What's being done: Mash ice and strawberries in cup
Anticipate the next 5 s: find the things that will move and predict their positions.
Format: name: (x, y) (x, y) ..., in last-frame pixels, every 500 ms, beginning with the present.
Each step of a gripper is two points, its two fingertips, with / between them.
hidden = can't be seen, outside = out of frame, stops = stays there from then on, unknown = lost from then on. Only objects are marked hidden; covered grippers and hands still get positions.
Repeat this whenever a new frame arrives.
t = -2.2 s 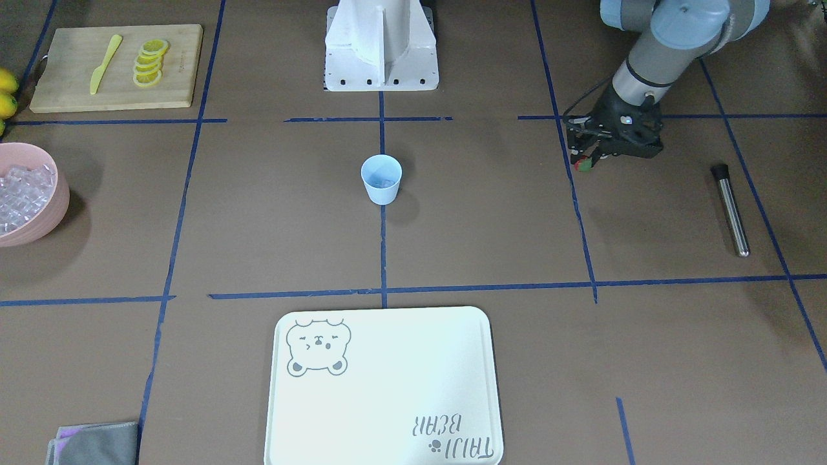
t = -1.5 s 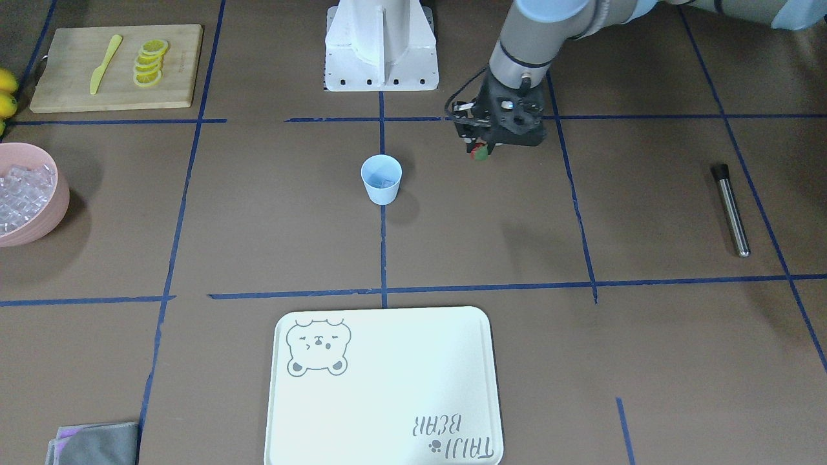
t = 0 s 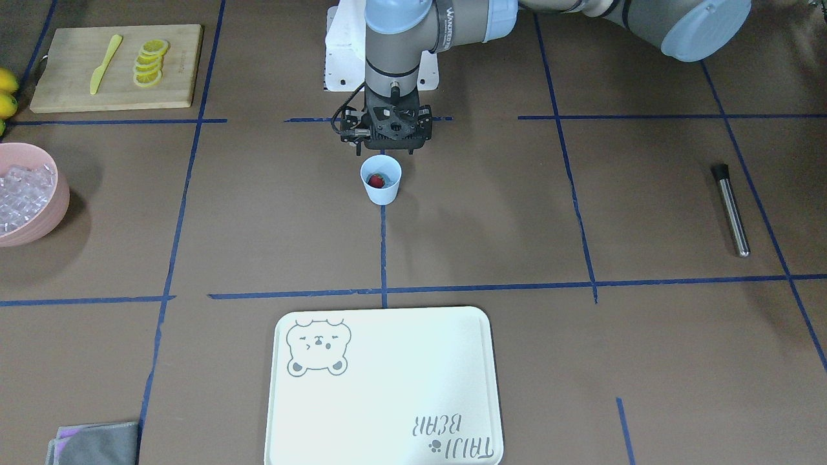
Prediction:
robot's left gripper: (407, 155)/(360, 156) (474, 171)/(426, 167) (623, 204)/(572, 194) (752, 202)/(701, 191) (773, 219)/(724, 209) (774, 231)/(729, 225) (769, 236)/(731, 232) (768, 236)/(730, 233) (760, 236)/(723, 233) (752, 236)/(719, 233) (732, 234)/(720, 233)

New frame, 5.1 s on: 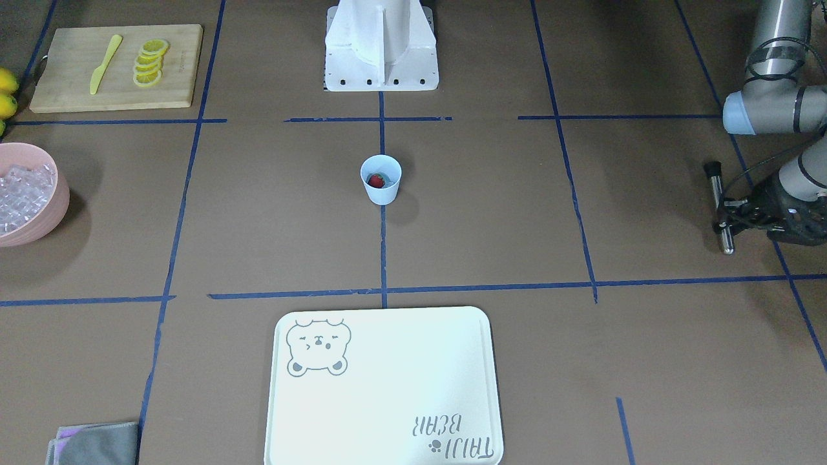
steel muddler with black tip: (720, 207) (722, 230) (699, 241) (627, 229) (547, 198) (464, 160) (381, 121) (374, 129) (375, 142) (374, 148) (369, 142)
robot's left gripper: (729, 233)/(716, 232) (739, 251)/(725, 247) (726, 273)/(710, 264) (659, 259)/(644, 245) (520, 214)/(510, 197) (404, 145)/(398, 130) (371, 111)/(365, 96) (375, 133)/(369, 119) (372, 140)/(366, 127) stops

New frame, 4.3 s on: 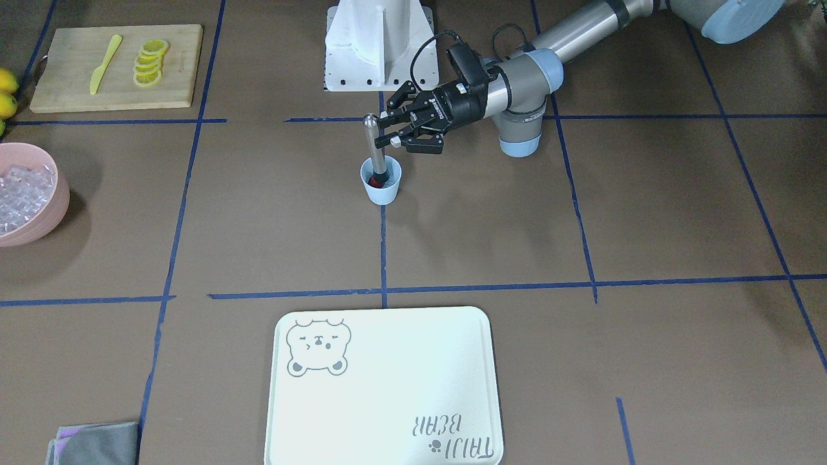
steel muddler with black tip: (376, 150) (371, 145) (367, 139) (407, 151) (460, 168) (512, 184) (581, 191) (654, 195) (728, 199) (747, 198) (743, 197)
robot's left gripper: (373, 146)/(366, 133) (372, 149)/(366, 136) (364, 136)/(357, 123) (362, 124)/(353, 109) (423, 166)/(411, 152) (527, 203)/(511, 193) (676, 216)/(658, 212) (758, 210)/(741, 211) (765, 224)/(750, 225) (759, 220)/(745, 221) (760, 219)/(742, 220)

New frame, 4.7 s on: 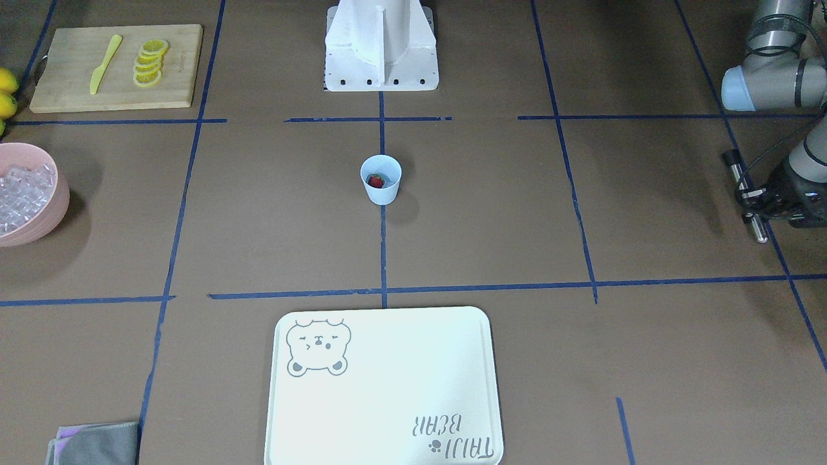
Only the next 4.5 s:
robot's left gripper: (758, 219)/(744, 220) (766, 218)/(736, 220) (774, 213)/(729, 213) outside outside outside outside outside stops

